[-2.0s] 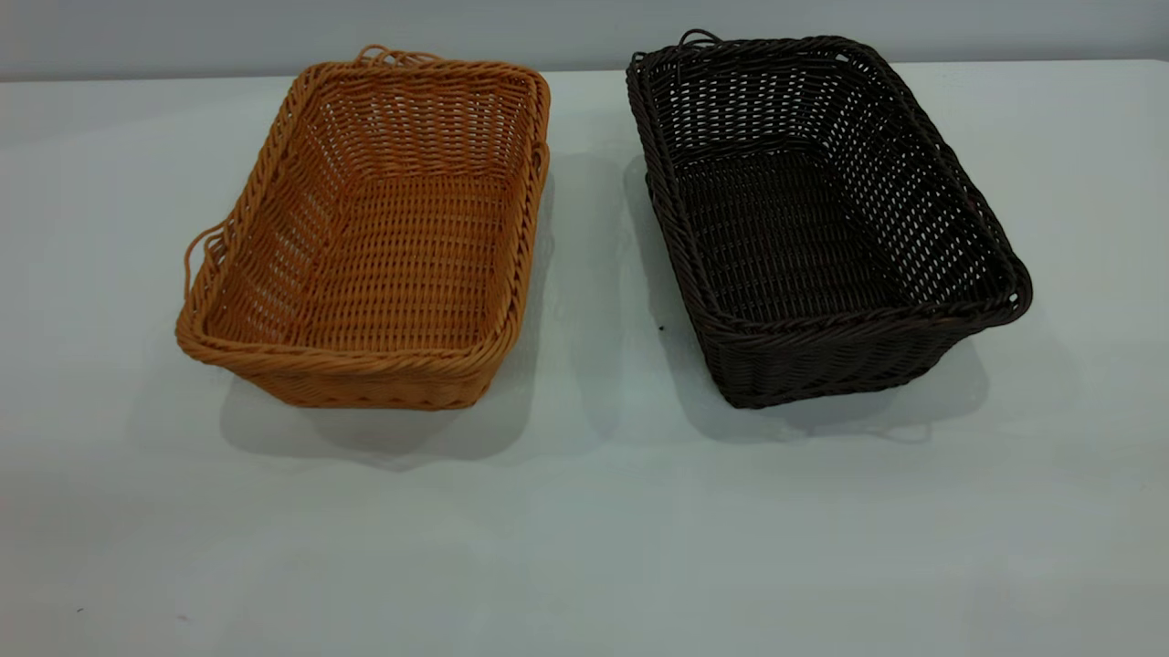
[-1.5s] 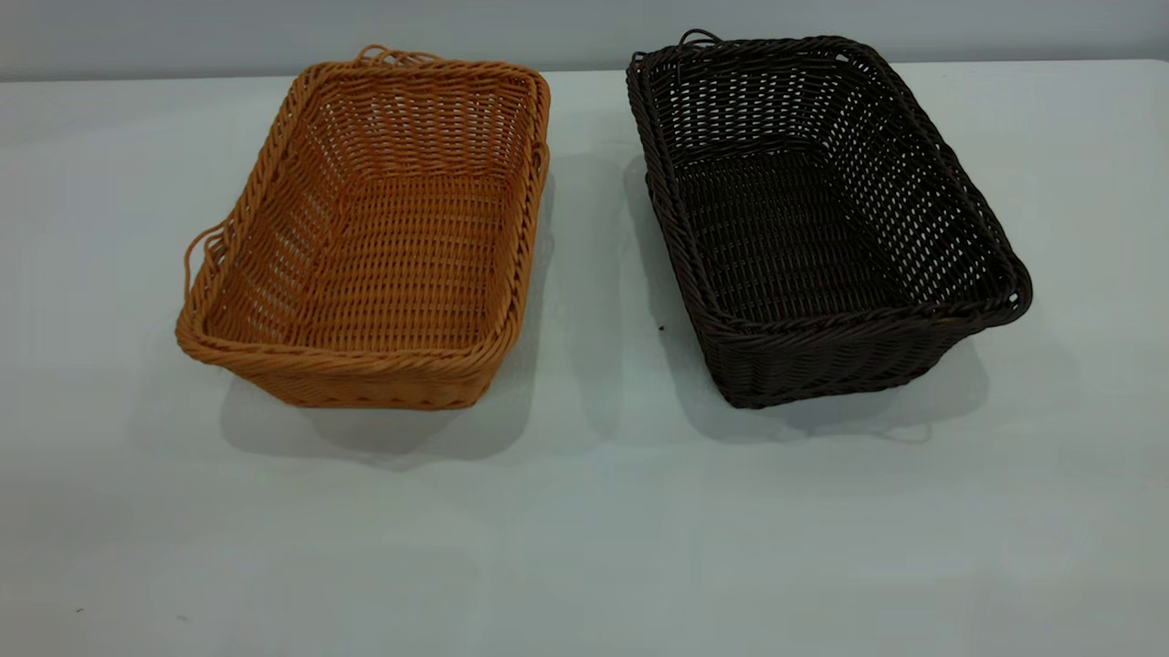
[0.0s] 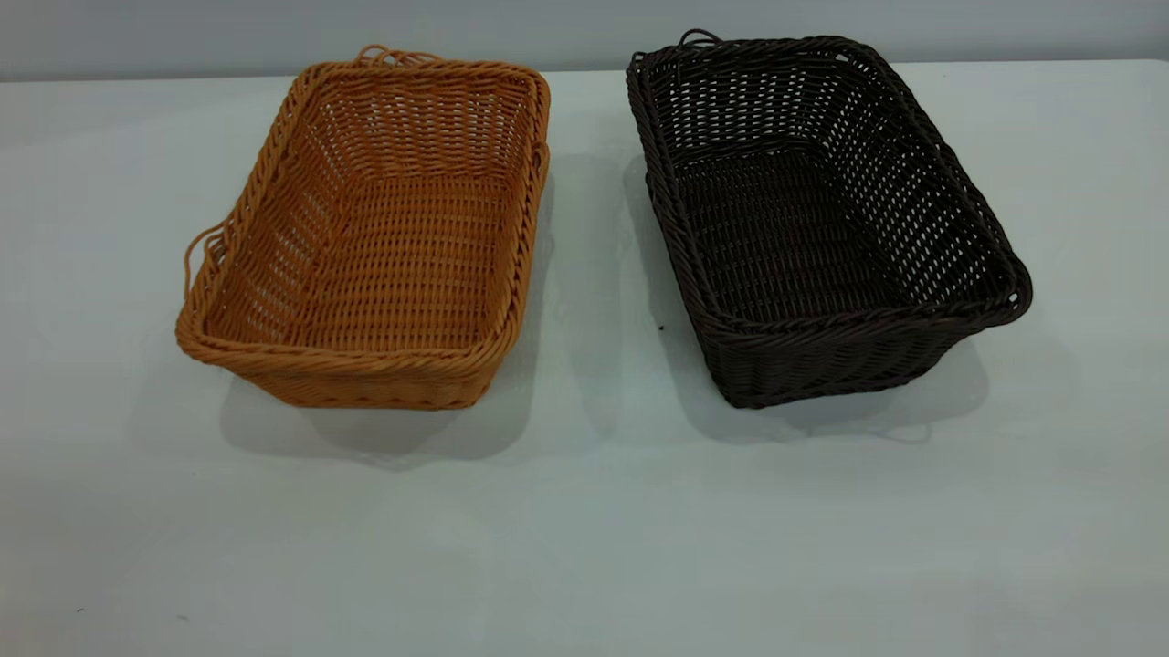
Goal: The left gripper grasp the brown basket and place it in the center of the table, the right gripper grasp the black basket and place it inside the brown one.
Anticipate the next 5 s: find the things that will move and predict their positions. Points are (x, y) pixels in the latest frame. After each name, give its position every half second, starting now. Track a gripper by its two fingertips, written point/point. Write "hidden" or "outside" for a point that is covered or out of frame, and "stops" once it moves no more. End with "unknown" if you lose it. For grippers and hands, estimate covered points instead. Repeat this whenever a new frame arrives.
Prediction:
brown wicker basket: (376, 234) (376, 234) (376, 234) (376, 234) (376, 234) (376, 234) (376, 234) (378, 234) (377, 251) (408, 298) (500, 330)
black wicker basket: (818, 219) (818, 219) (818, 219) (818, 219) (818, 219) (818, 219) (818, 219) (814, 216) (805, 170) (800, 80) (803, 83)
robot's left gripper: outside outside outside outside outside (2, 139)/(93, 139) (196, 171)/(266, 169) (258, 245)/(312, 246) (281, 251)/(291, 252) (377, 239)/(380, 247) (546, 236)/(544, 246)
robot's right gripper: outside outside (954, 278)/(1044, 325) (765, 316)/(828, 408) (783, 319)/(819, 399) (801, 322)/(832, 399) (801, 322)/(832, 397) (804, 328)/(830, 391) (813, 327)/(819, 340) (895, 155)/(903, 165) (968, 144)/(980, 151)

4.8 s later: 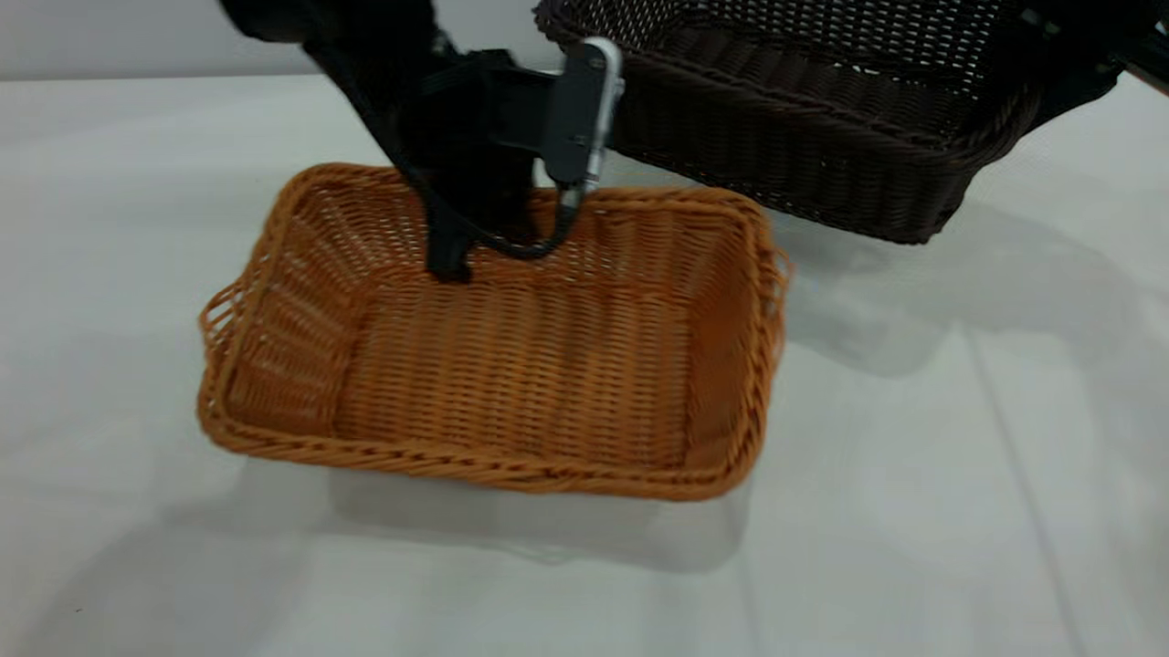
brown wicker basket: (497, 330) (507, 328) (517, 326) (521, 325) (521, 325) (521, 325) (552, 311) stops
black wicker basket: (800, 88) (811, 74) (821, 60) (696, 89) (480, 146) (476, 203) (544, 244) (558, 252) stops
robot's left gripper: (529, 231)/(526, 242) (536, 244)/(535, 256) (541, 208)/(539, 254) outside/(517, 16) outside outside outside outside outside outside outside
robot's right gripper: (963, 141)/(976, 148) (976, 148)/(988, 156) (978, 145)/(990, 152) (965, 48)/(976, 56) (705, 155)/(719, 160) (710, 241)/(724, 245) (751, 276)/(765, 278) (778, 241)/(863, 242) outside outside outside

